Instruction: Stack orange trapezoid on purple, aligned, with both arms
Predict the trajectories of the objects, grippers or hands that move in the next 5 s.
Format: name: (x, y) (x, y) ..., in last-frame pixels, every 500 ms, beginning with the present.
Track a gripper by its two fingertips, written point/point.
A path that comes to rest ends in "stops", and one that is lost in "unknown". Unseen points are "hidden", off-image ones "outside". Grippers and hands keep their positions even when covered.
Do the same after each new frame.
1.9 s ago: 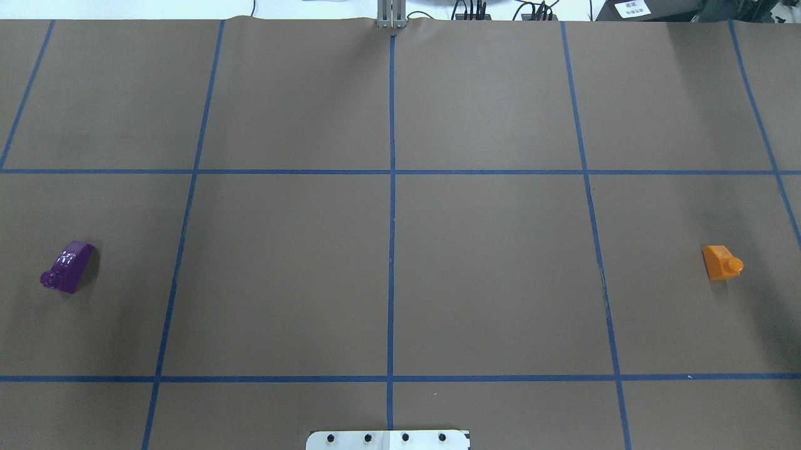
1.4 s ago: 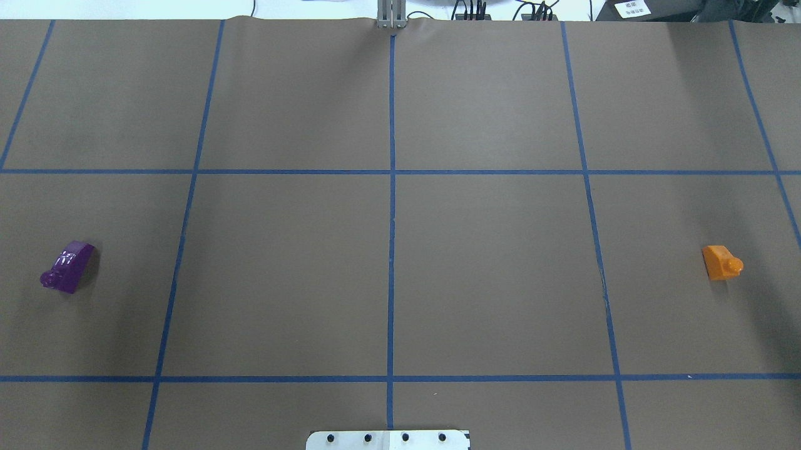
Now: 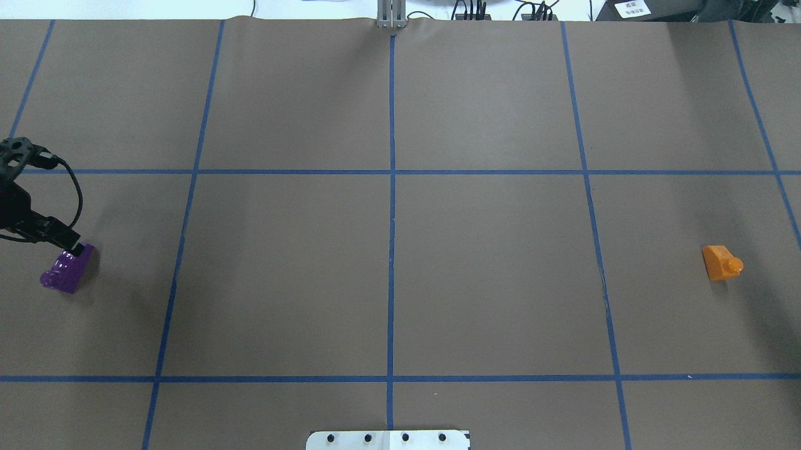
purple trapezoid block: (69, 267) (67, 267) (65, 267) (86, 256) (170, 237) (297, 230) (369, 232) (389, 236) stops
robot's left gripper: (36, 236)/(75, 248) (46, 259)/(85, 273) (45, 270)/(76, 281) (69, 268)/(86, 271) (221, 236)/(238, 237) (332, 240)/(350, 241) (370, 242)/(388, 243) (382, 245)/(399, 246) (382, 246)/(399, 246) (381, 246)/(399, 245) (377, 231)/(416, 231)
robot's right gripper: outside outside outside outside outside outside outside outside outside outside (799, 201)/outside

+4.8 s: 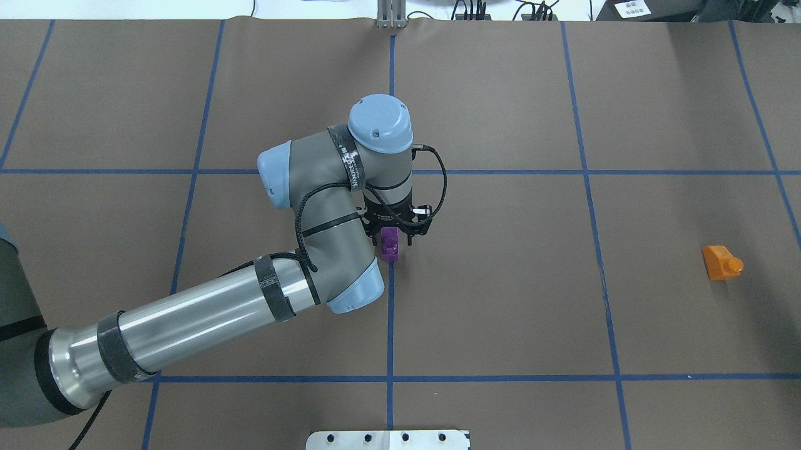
orange trapezoid block: (721, 262) (721, 262) (721, 262) (721, 262) (721, 262) (721, 262) (712, 254) (692, 235) (635, 205) (552, 209) (460, 230)
robot's left gripper: (377, 240)/(409, 240) (372, 210)/(421, 209) (369, 203)/(419, 200) (369, 202)/(420, 198) (370, 201)/(420, 197) (369, 201)/(419, 197) (367, 201)/(417, 196) (347, 198)/(398, 194) (234, 200)/(283, 204) (98, 185)/(146, 198) (59, 186)/(107, 200)
robot's right gripper: outside (759, 212)/(799, 203) (722, 234)/(766, 231) (700, 248)/(745, 246) (702, 260)/(745, 257) (700, 267)/(741, 264) (708, 269)/(724, 267) (674, 241)/(690, 239) (586, 205)/(601, 204) (446, 238)/(464, 236) (384, 260)/(402, 257)

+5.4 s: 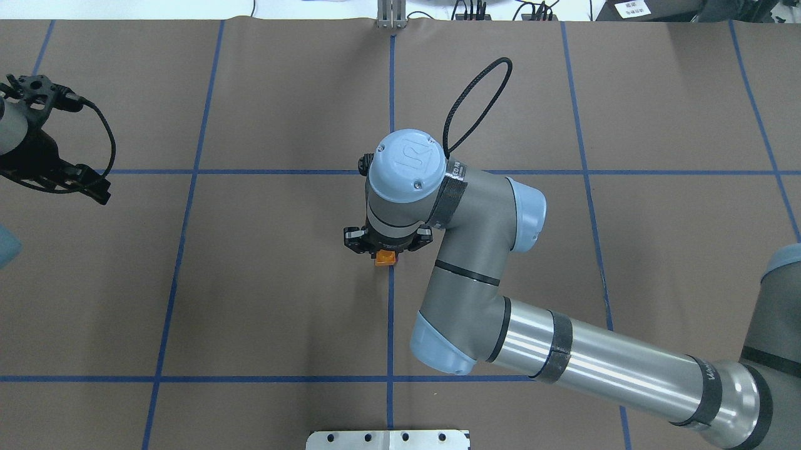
robot's right gripper: (375, 253)/(393, 252) (383, 243)/(401, 243) (383, 242)/(401, 242) (381, 241)/(398, 241) (383, 243)/(401, 242) (384, 247)/(401, 246) (384, 249)/(401, 247) (384, 249)/(401, 247) (384, 250)/(402, 247) (381, 251)/(404, 247) (367, 244)/(414, 237)

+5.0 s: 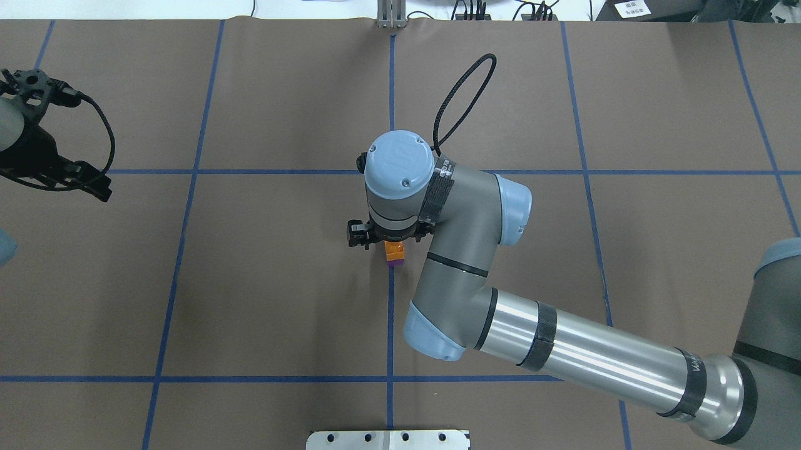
robot's left gripper: (58, 183)/(107, 197) (36, 176)/(86, 189) outside outside outside outside outside outside stops
robot's right gripper: (368, 244)/(414, 237) (398, 218)/(450, 213) (573, 185)/(625, 180) (782, 174)/outside outside outside outside outside outside stops

